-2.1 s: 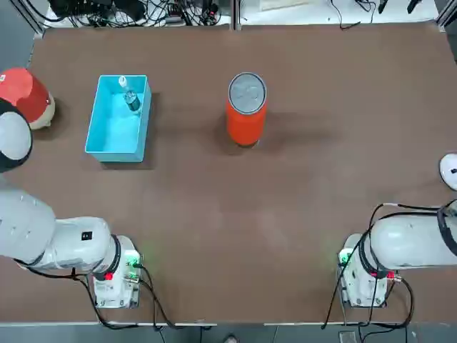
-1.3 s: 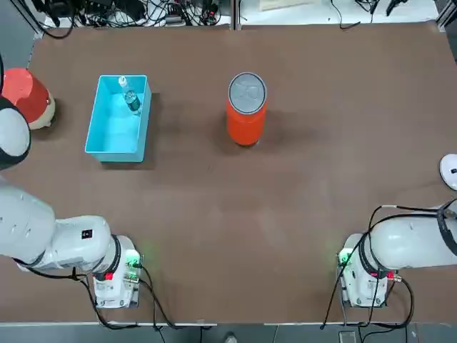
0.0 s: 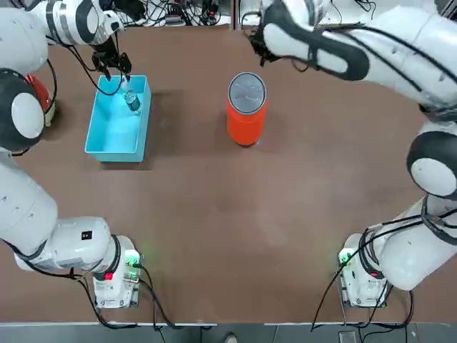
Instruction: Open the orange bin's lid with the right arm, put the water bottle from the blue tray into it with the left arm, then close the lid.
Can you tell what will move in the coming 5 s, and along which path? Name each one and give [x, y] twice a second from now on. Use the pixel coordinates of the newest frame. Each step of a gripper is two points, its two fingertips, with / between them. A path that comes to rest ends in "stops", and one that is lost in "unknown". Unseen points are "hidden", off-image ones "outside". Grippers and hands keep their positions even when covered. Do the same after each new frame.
clear water bottle: [130, 96] [130, 96] [130, 96] [123, 77] [119, 62] [118, 54] [123, 49] [136, 42] [176, 45] [212, 58] [228, 72]
left gripper: [109, 80]/[129, 80] [116, 87]/[130, 87] [120, 89]/[129, 87] [113, 69]/[121, 67] [109, 52]/[118, 50] [107, 42]/[117, 40] [111, 36]/[122, 34] [124, 31]/[135, 28] [165, 34]/[177, 31] [203, 47]/[213, 44] [219, 63]/[230, 59]
right gripper: [261, 66]/[263, 66] [246, 78]/[248, 78] [241, 86]/[243, 86] [241, 86]/[243, 86] [241, 86]/[243, 86] [241, 86]/[243, 86] [241, 84]/[243, 84] [249, 72]/[251, 72] [273, 58]/[275, 58] [278, 55]/[280, 55] [278, 56]/[280, 56]

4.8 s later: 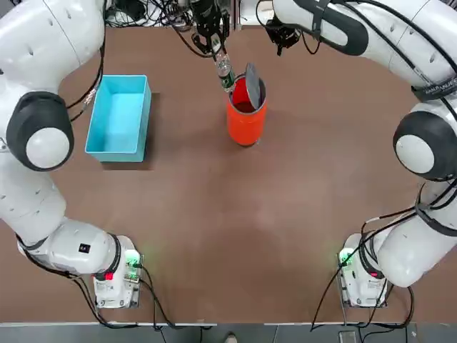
clear water bottle: [224, 69] [234, 78] [239, 90] hidden hidden hidden hidden hidden hidden hidden hidden
round gray bin lid: [253, 86] [253, 86] [253, 86] [253, 86] [253, 87] [252, 88] [248, 92] stops
left gripper: [215, 59]/[226, 55] [226, 69]/[236, 65] [228, 76]/[243, 71] [220, 65]/[240, 56] outside outside [74, 21]/[102, 20] [82, 29]/[108, 28] [83, 32]/[109, 31] [81, 29]/[108, 27] [81, 26]/[108, 24]
right gripper: [278, 56]/[280, 56] [278, 56]/[280, 56] [278, 56]/[280, 56] [276, 57]/[278, 57] [266, 65]/[268, 65] [253, 78]/[255, 78] [245, 89]/[248, 89] [243, 91]/[245, 91] [243, 90]/[245, 90] [250, 82]/[252, 82] [279, 54]/[282, 54]

